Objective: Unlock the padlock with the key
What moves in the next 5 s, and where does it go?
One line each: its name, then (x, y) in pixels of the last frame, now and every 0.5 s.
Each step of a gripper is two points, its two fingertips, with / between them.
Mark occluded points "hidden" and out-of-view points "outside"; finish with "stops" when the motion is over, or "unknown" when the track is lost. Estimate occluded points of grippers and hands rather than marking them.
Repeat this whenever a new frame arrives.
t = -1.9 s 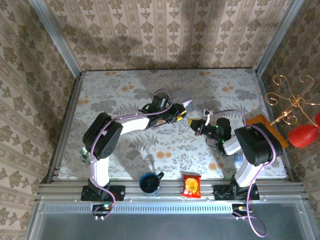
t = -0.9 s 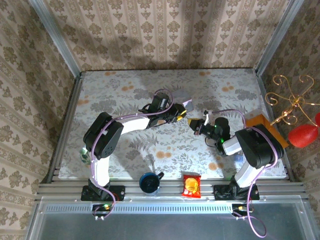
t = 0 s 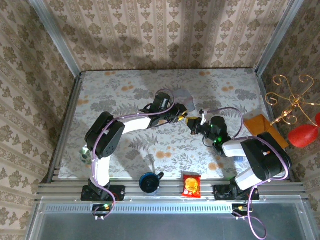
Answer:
clear plastic zip bag: (182, 102) (182, 102) (179, 104) (176, 106) stops
small padlock with keys: (186, 116) (187, 115) (183, 117) (179, 120) stops
robot's left gripper: (185, 114)/(187, 111) (185, 114)/(187, 111) (180, 117)/(182, 114) (176, 120)/(178, 116) stops
robot's right gripper: (187, 119)/(187, 119) (191, 118)/(191, 118) (188, 121)/(188, 121) (185, 127)/(185, 127) (184, 128)/(184, 128) (183, 125)/(183, 125) stops

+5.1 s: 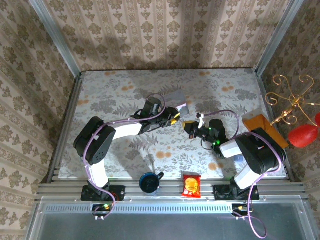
clear plastic zip bag: (175, 104) (175, 104) (174, 103) (174, 102) (173, 101) (172, 98) stops
small padlock with keys: (179, 119) (179, 119) (179, 118) (178, 117) (178, 117) (178, 115) (178, 115) (179, 115) (177, 114) (178, 112) (178, 111)
robot's left gripper: (177, 118)/(179, 114) (178, 118)/(180, 114) (177, 117)/(179, 114) (176, 117)/(178, 113) (178, 116)/(179, 112) (177, 113)/(178, 110) (178, 114)/(180, 110) (179, 114)/(180, 110) (177, 113)/(179, 109) (177, 112)/(178, 108) (178, 109)/(180, 105)
robot's right gripper: (183, 123)/(183, 123) (183, 123)/(183, 123) (182, 121)/(182, 121) (180, 120)/(181, 120) (181, 120)/(181, 120) (179, 117)/(179, 117) (180, 118)/(180, 118) (179, 117)/(180, 117) (178, 117)/(178, 117) (177, 116)/(178, 116) (180, 112)/(180, 112)

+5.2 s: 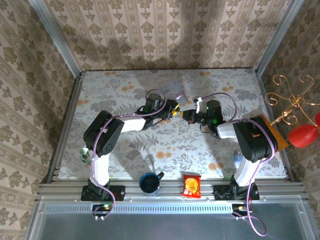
clear plastic zip bag: (173, 95) (173, 95) (175, 96) (174, 96) (175, 96) (177, 97) (180, 99) (183, 101) stops
small padlock with keys: (178, 110) (178, 110) (179, 111) (178, 111) (179, 111) (182, 113) (185, 114) (188, 116) stops
robot's left gripper: (178, 109)/(179, 106) (178, 110)/(179, 106) (180, 110)/(181, 107) (178, 111)/(180, 107) (180, 111)/(181, 107) (183, 111)/(184, 107) (186, 113)/(188, 109) (187, 115)/(188, 112) stops
robot's right gripper: (180, 113)/(180, 113) (179, 113)/(179, 113) (181, 113)/(181, 113) (178, 114)/(179, 114) (177, 113)/(181, 113) (179, 113)/(187, 113) (183, 110)/(191, 110) (189, 113)/(193, 113) (188, 119)/(191, 120) (188, 122)/(189, 122) (189, 121)/(189, 121)

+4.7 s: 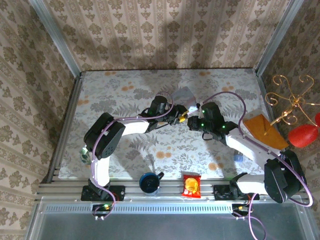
clear plastic zip bag: (183, 101) (183, 101) (182, 100) (182, 99) (183, 99) (183, 100) (182, 100) (179, 98) (175, 96) (171, 94) (171, 94)
small padlock with keys: (187, 116) (187, 116) (186, 116) (186, 117) (186, 118) (186, 118) (186, 118) (183, 117) (180, 115) (177, 113) (177, 113)
robot's left gripper: (187, 115)/(188, 112) (187, 115)/(188, 112) (186, 116)/(188, 113) (186, 116)/(187, 113) (186, 117)/(188, 113) (186, 117)/(187, 114) (186, 117)/(187, 114) (183, 116)/(185, 112) (177, 112)/(179, 108) stops
robot's right gripper: (188, 121)/(189, 122) (189, 121)/(189, 121) (188, 121)/(189, 121) (187, 120)/(188, 120) (195, 113)/(198, 114) (186, 121)/(189, 122) (186, 121)/(188, 122) (185, 120)/(185, 120) (179, 116)/(179, 116) stops

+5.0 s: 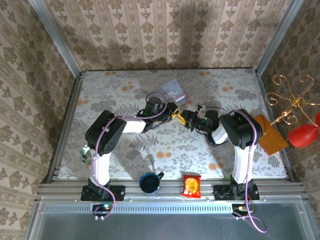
clear plastic zip bag: (171, 94) (178, 97) (182, 100) (186, 101) (183, 102) (181, 102) (180, 102) (181, 102) (182, 102) stops
small padlock with keys: (177, 113) (182, 116) (184, 119) (187, 119) (186, 117) (184, 115) (182, 113) (183, 113) (185, 113) (187, 115) (188, 115)
robot's left gripper: (177, 111)/(179, 108) (181, 115)/(183, 111) (183, 117)/(186, 114) (185, 118)/(188, 114) (182, 123)/(189, 116) (162, 124)/(174, 115) (158, 115)/(171, 109) (157, 111)/(171, 105) (157, 111)/(171, 105) (156, 111)/(170, 105) (155, 96)/(171, 93)
robot's right gripper: (178, 114)/(178, 117) (183, 114)/(186, 120) (192, 117)/(199, 122) (193, 117)/(202, 121) (192, 117)/(200, 119) (187, 119)/(195, 119) (183, 112)/(192, 112) (183, 116)/(189, 116) (186, 117)/(189, 117) stops

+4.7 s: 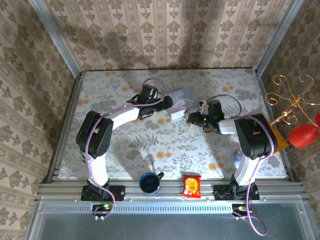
clear plastic zip bag: (183, 102) (184, 102) (185, 102) (185, 102) (186, 101) (187, 101) (189, 103) (192, 104) stops
small padlock with keys: (187, 115) (188, 116) (189, 116) (190, 116) (191, 115) (191, 115) (190, 116) (191, 118) (193, 117) (193, 121) (190, 121)
robot's left gripper: (156, 108)/(170, 103) (158, 93)/(173, 93) (157, 96)/(173, 100) (157, 97)/(173, 100) (158, 96)/(174, 100) (159, 97)/(174, 100) (164, 101)/(179, 109) (171, 107)/(182, 120) (169, 110)/(175, 118) stops
robot's right gripper: (188, 118)/(189, 118) (190, 117)/(190, 118) (190, 116)/(191, 117) (192, 114)/(192, 115) (194, 110)/(195, 111) (194, 107)/(195, 108) (192, 116)/(193, 117) (194, 116)/(195, 117) (195, 117)/(196, 118) (194, 119)/(195, 120) (194, 121)/(196, 124)

